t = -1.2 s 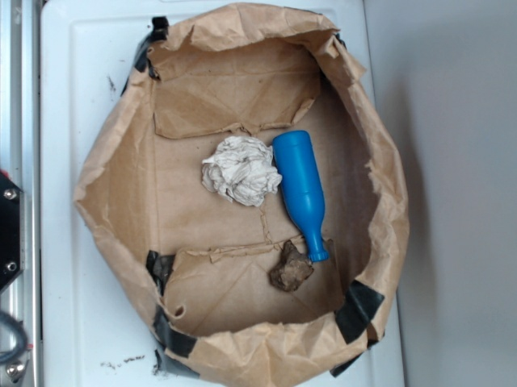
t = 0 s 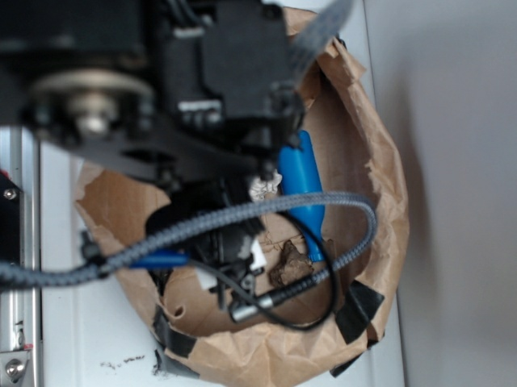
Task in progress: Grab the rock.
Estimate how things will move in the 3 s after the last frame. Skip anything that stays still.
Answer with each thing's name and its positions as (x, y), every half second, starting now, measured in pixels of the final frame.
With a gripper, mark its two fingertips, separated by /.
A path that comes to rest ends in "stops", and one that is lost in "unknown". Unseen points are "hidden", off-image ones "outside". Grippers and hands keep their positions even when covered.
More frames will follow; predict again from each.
black robot gripper: (194, 235)/(242, 219) (222, 231)/(265, 211) (256, 235)/(295, 213) (273, 244)/(310, 221) (277, 257)/(315, 235) (273, 274)/(315, 256) (275, 273)/(313, 256)

